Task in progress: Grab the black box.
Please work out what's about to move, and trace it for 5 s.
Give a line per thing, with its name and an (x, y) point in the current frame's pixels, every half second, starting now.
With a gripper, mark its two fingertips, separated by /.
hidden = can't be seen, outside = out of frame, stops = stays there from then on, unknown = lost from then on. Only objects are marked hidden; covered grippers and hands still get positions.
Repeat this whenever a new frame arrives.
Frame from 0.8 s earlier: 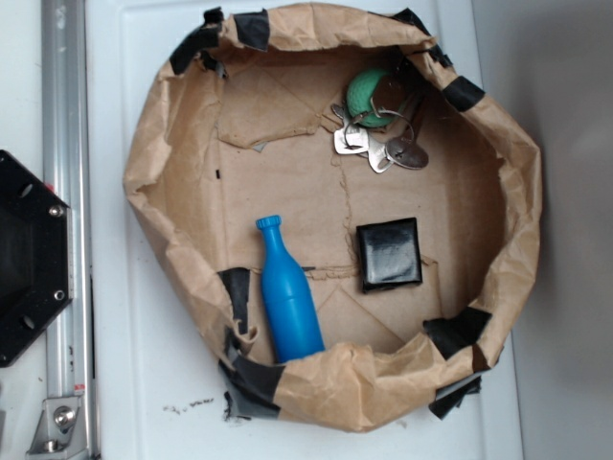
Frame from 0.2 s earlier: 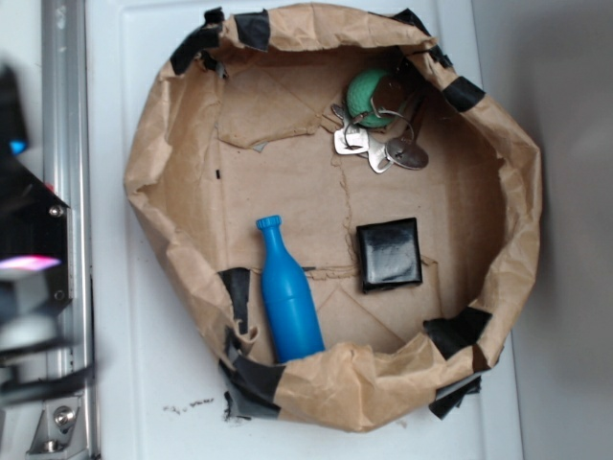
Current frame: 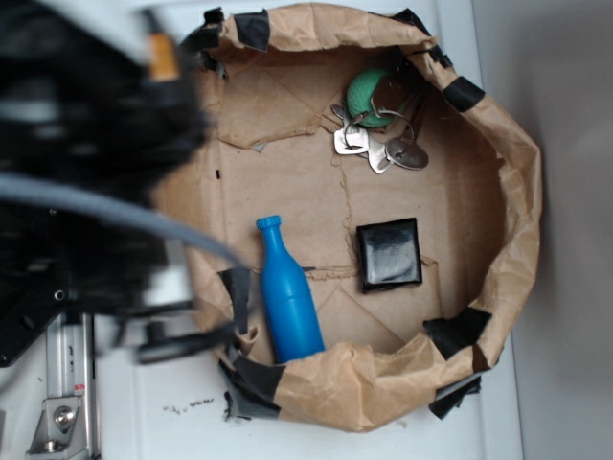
black robot gripper: (101, 163)/(182, 149) (304, 158)/(395, 142) (316, 158)/(405, 143) (325, 155)/(412, 140) (328, 151)/(402, 138) (327, 180)/(402, 159) (342, 185)/(418, 169) (357, 191)/(434, 178) (359, 209)/(432, 199) (357, 232)/(428, 225) (354, 257)/(425, 251)

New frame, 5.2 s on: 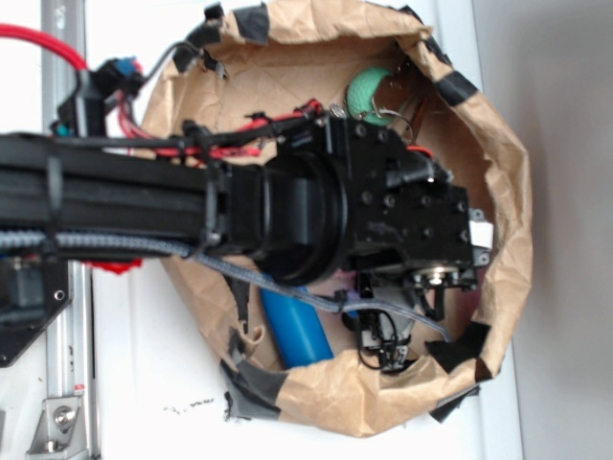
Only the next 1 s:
black robot gripper: (355, 257)/(417, 251) (345, 262)/(405, 260) (327, 234)/(388, 226)

